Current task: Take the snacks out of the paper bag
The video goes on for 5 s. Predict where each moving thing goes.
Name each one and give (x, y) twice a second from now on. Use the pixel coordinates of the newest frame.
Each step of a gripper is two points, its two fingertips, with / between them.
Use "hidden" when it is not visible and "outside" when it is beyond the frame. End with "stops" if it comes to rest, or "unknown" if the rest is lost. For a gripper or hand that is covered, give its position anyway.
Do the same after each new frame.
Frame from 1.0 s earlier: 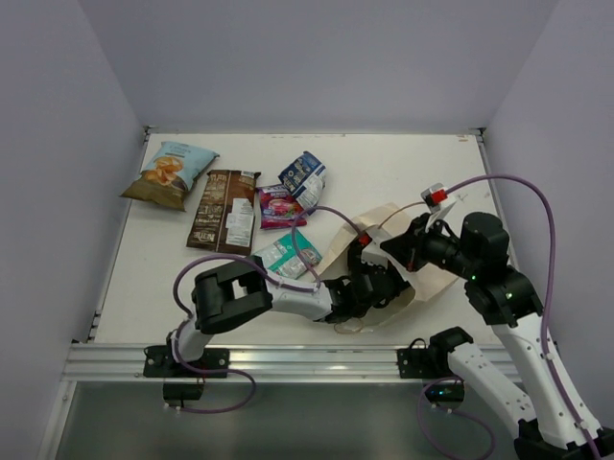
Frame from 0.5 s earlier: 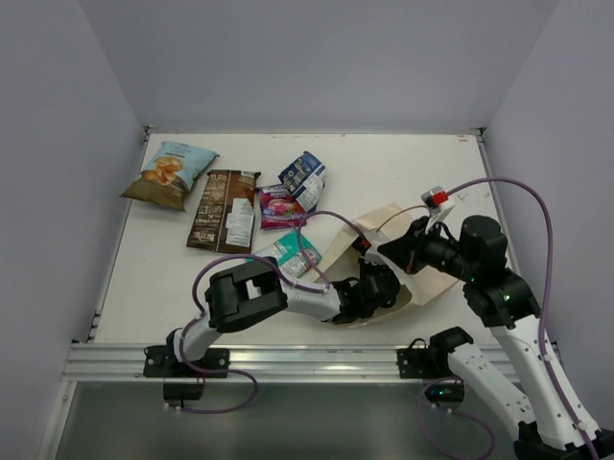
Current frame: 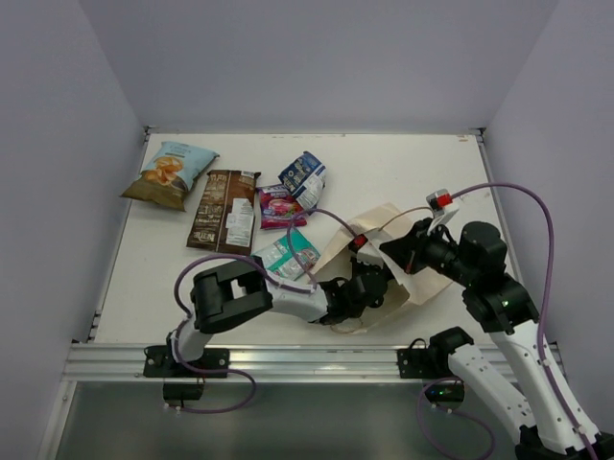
brown paper bag: (390, 265) (420, 255) (433, 253) (424, 253) (396, 261) (374, 261) (362, 240) (372, 212) (384, 207) (400, 198) (400, 198)
blue and red snack bag: hidden (380, 253) (316, 225) (186, 229) (168, 253) (167, 261) stops
robot's left gripper: (380, 261)/(380, 261) (374, 248)/(374, 248) (329, 234)/(329, 234) (185, 223)/(185, 223) (155, 247)/(158, 244) (148, 236)/(179, 217) (164, 211)/(199, 202) (172, 214)/(207, 209) (168, 213)/(205, 210) (163, 213)/(201, 209) (154, 208)/(194, 205)
robot's right gripper: (381, 244)/(381, 244) (399, 232)/(399, 232) (412, 233)/(412, 233) (405, 232)/(406, 232) (393, 232)/(394, 232) (379, 245)/(380, 244) (379, 197)/(379, 197) (413, 173)/(414, 174) (427, 175)/(427, 175) (437, 173)/(446, 180) (444, 157)/(471, 173)

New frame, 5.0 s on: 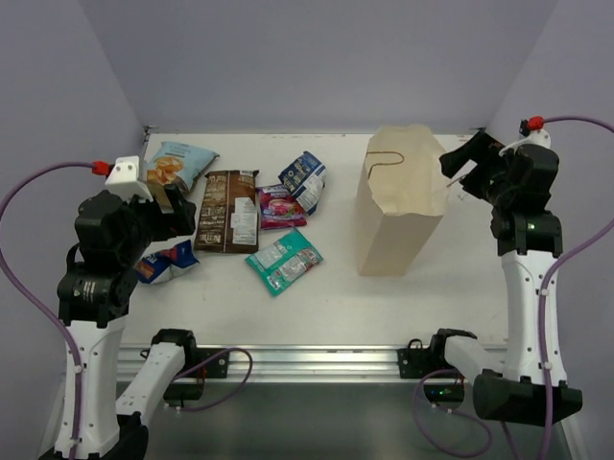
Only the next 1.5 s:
robot's left gripper: (154, 208)/(194, 205) (127, 206)/(174, 207) (82, 221)/(133, 219) (66, 243)/(115, 238)
robot's right gripper: (444, 157)/(471, 173) (473, 179)/(512, 192) (522, 242)/(570, 240) (509, 246)/(559, 242)

